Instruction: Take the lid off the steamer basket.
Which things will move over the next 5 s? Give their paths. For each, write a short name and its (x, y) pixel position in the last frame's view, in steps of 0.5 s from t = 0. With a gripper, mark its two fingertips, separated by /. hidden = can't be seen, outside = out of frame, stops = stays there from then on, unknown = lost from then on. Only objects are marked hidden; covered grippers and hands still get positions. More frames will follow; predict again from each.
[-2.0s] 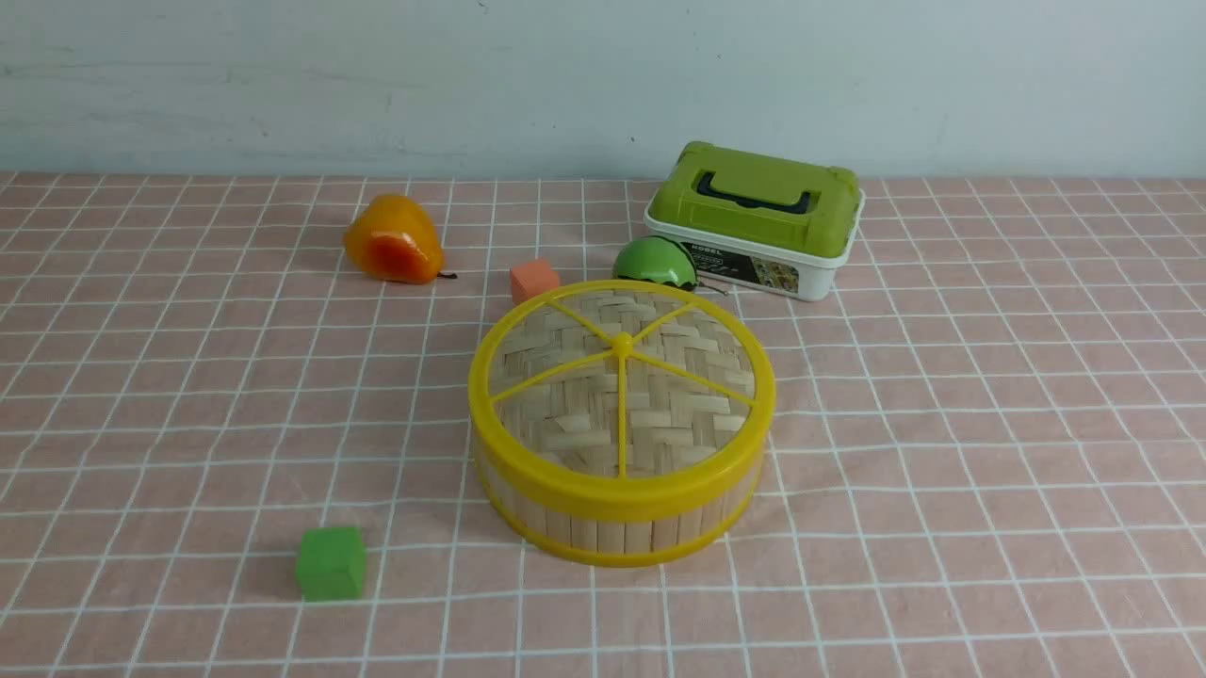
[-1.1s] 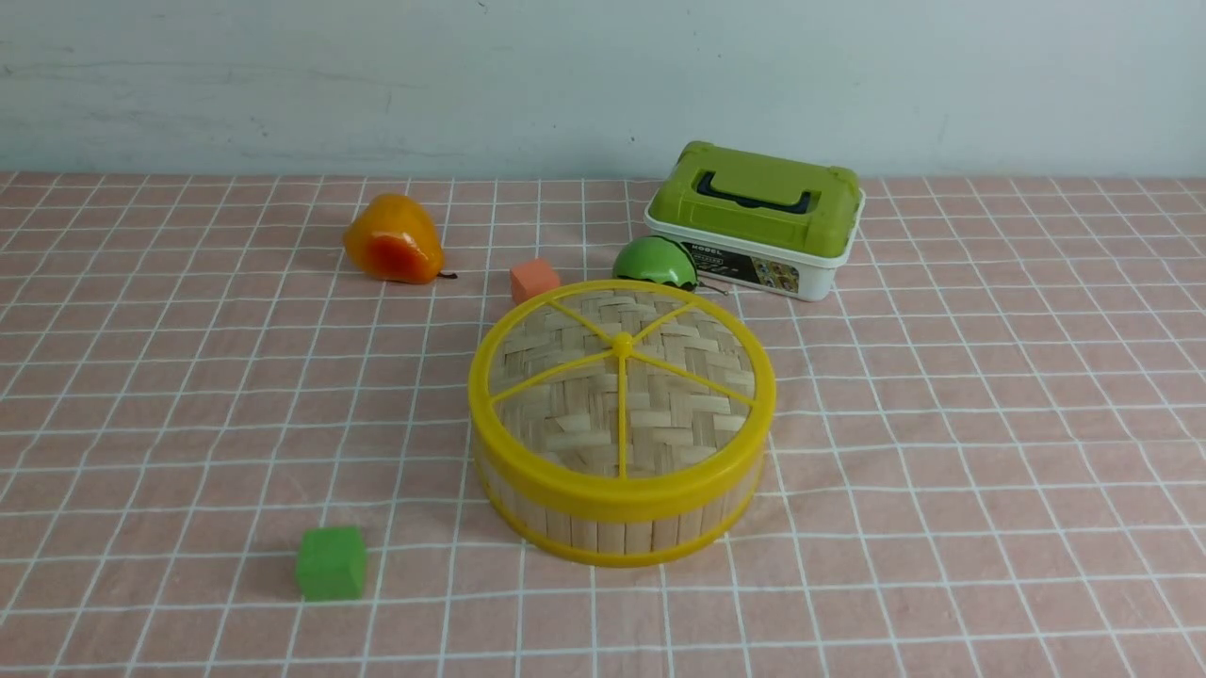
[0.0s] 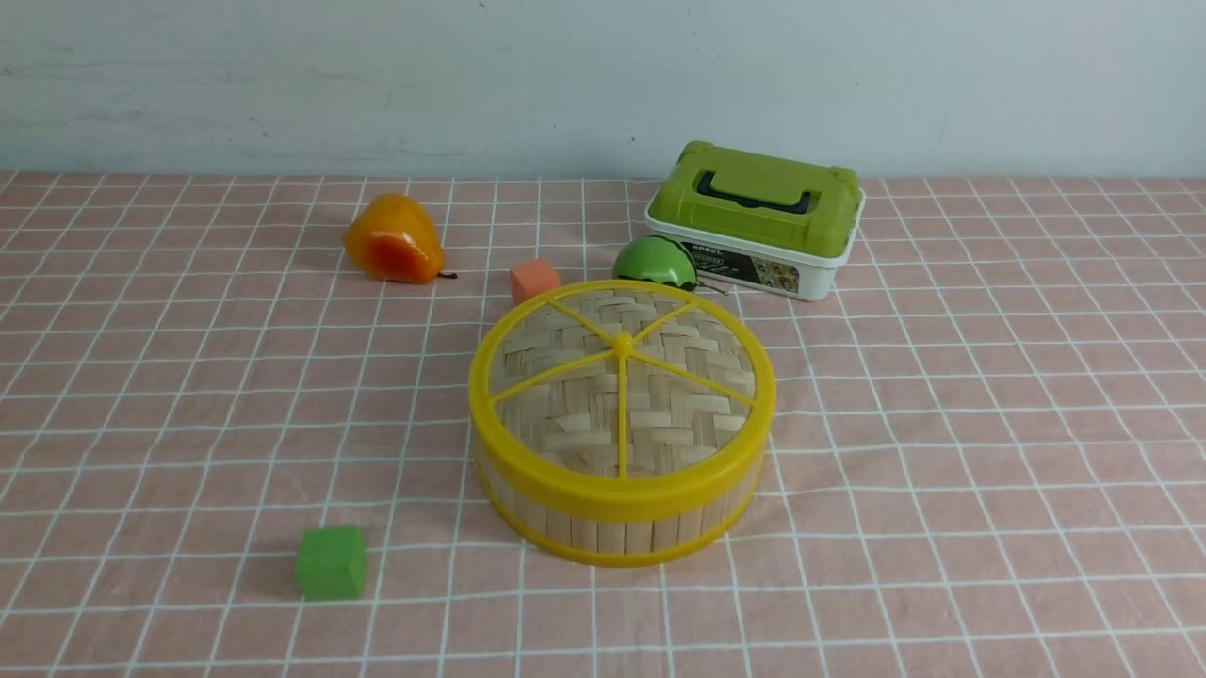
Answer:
yellow-rimmed woven steamer lid: (622, 395) (622, 395) (622, 395) (622, 395) (622, 395) (622, 395) (622, 395) (622, 395) (668, 322) (824, 203) (1004, 319)
robot's right gripper: outside outside outside outside (1195, 216)/(1199, 214) (768, 247)/(771, 244) (634, 318)/(680, 296) (597, 349)/(641, 331) (617, 341)/(629, 336) (819, 83)/(834, 76) (1003, 299)/(1018, 295)

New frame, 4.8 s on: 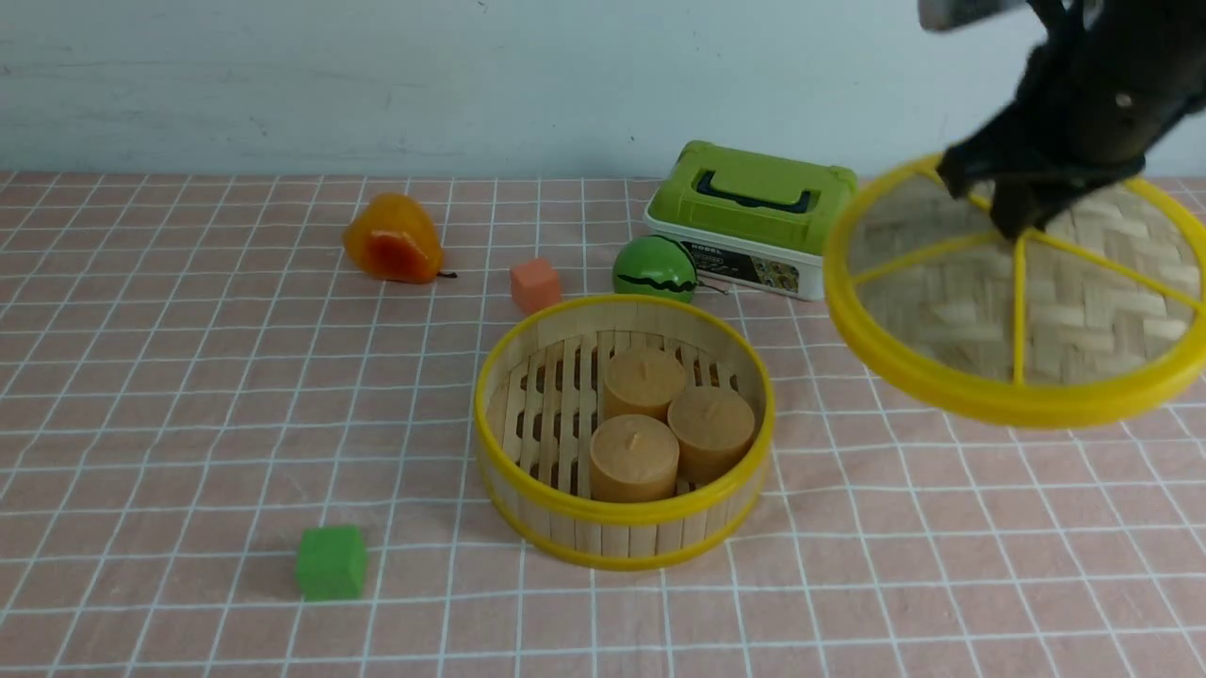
yellow-rimmed woven steamer lid: (1019, 286) (981, 367) (942, 448) stops
robot's right gripper: (1005, 222)/(1021, 216) (958, 358)/(972, 355) (932, 400)/(960, 394) (1047, 203)/(1082, 195) outside outside outside outside outside outside outside

